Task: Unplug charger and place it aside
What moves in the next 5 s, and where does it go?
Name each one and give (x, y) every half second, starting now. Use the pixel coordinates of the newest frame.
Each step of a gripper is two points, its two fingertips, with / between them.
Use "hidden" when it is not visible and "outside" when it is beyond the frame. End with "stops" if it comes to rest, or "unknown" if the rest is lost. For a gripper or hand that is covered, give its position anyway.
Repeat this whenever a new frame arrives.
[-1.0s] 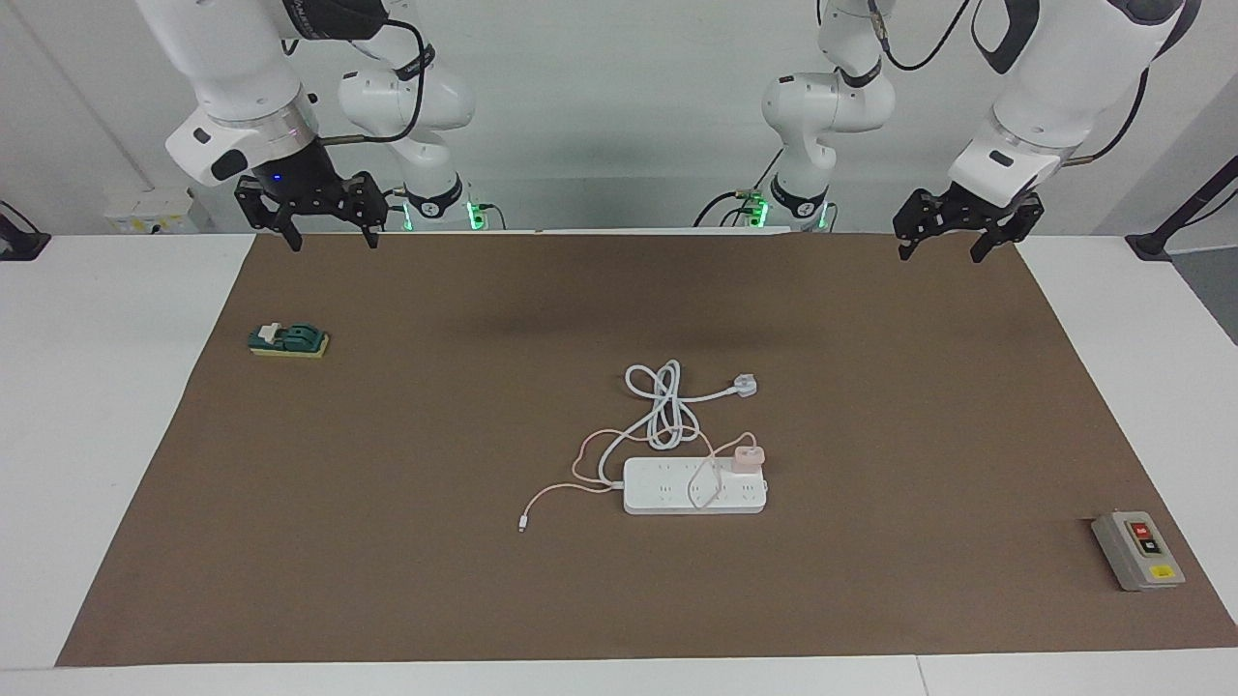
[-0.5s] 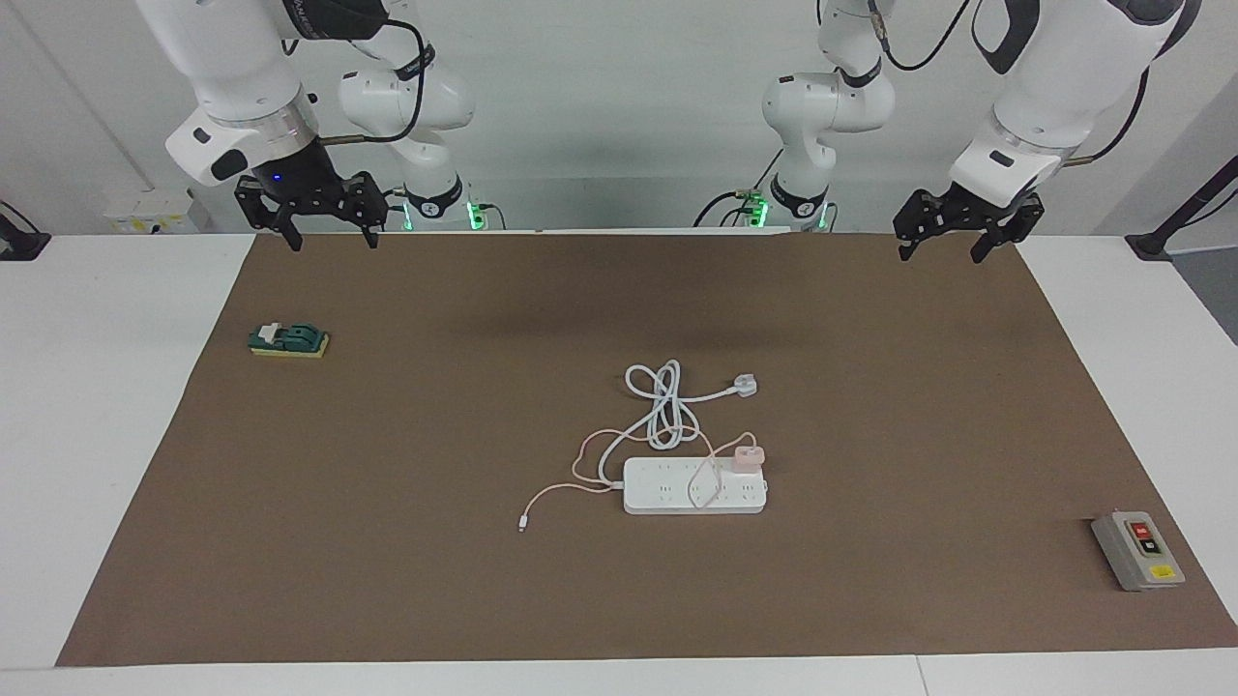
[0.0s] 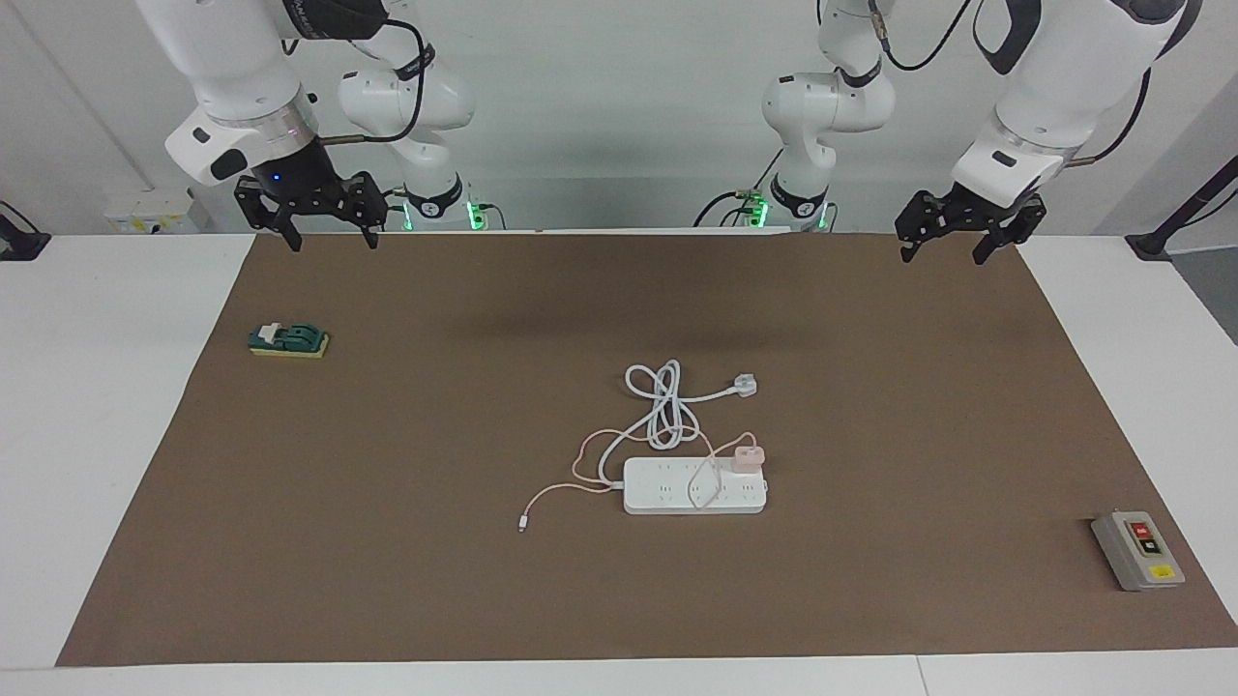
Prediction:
robot's left gripper: (909, 257)/(975, 258) (919, 261)/(982, 256) (896, 319)/(937, 288) (864, 405)/(869, 356) (809, 463)/(800, 410) (775, 478)/(766, 427) (757, 481)/(750, 431) (753, 478)/(749, 445) (749, 470)/(747, 455) (749, 470)/(748, 455) (762, 464)/(760, 449)
robot's right gripper: (301, 245)/(370, 243) (308, 257)/(376, 260) (426, 320)/(474, 338) (528, 359)/(549, 400) (600, 414)/(611, 464) (628, 452)/(639, 504) (648, 452)/(661, 503) stops

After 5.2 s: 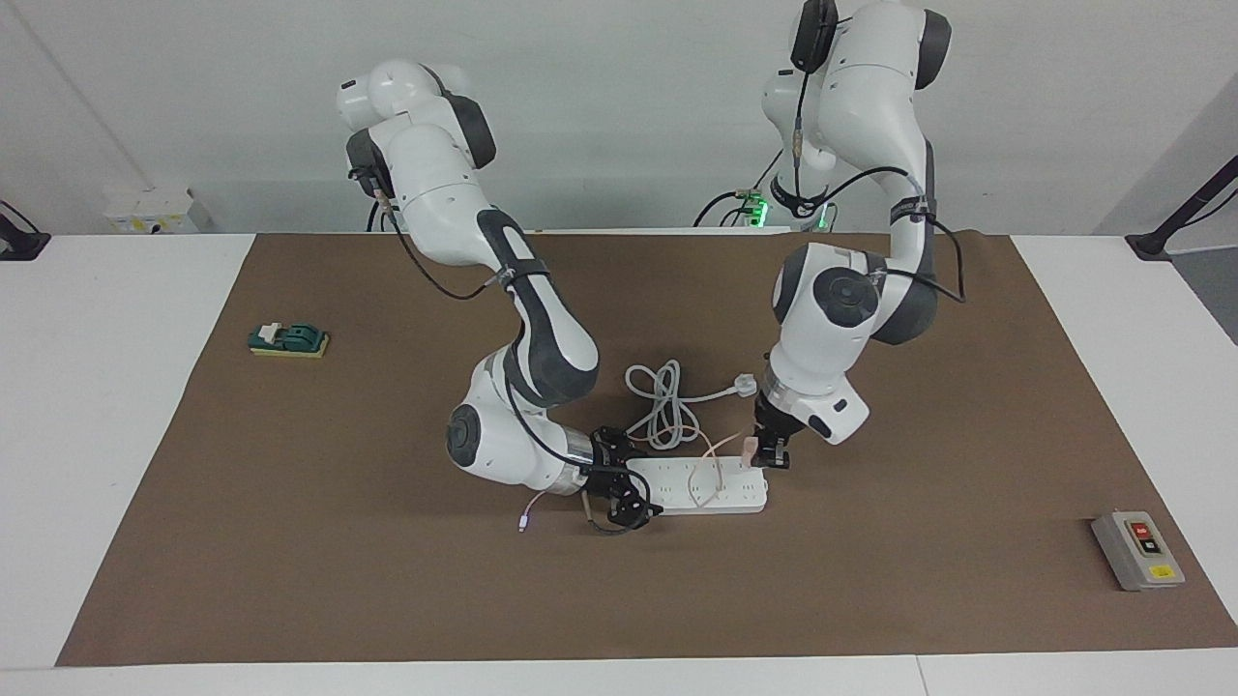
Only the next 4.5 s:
pink charger with cable: (756, 450) (945, 393) (976, 380) (933, 388) stops
robot's left gripper: (825, 454)/(823, 438) (958, 401)/(960, 386) (970, 388)/(979, 378) (954, 382)/(981, 371) (960, 358)/(1009, 343) (951, 295)/(1007, 287) (939, 291)/(997, 285) (945, 287)/(1005, 284) stops
robot's right gripper: (644, 460)/(657, 509) (643, 459)/(657, 509) (613, 427)/(625, 478) (497, 360)/(528, 397) (329, 319)/(394, 318) (291, 273)/(360, 273) (291, 276)/(361, 277) (300, 274)/(370, 274) stops

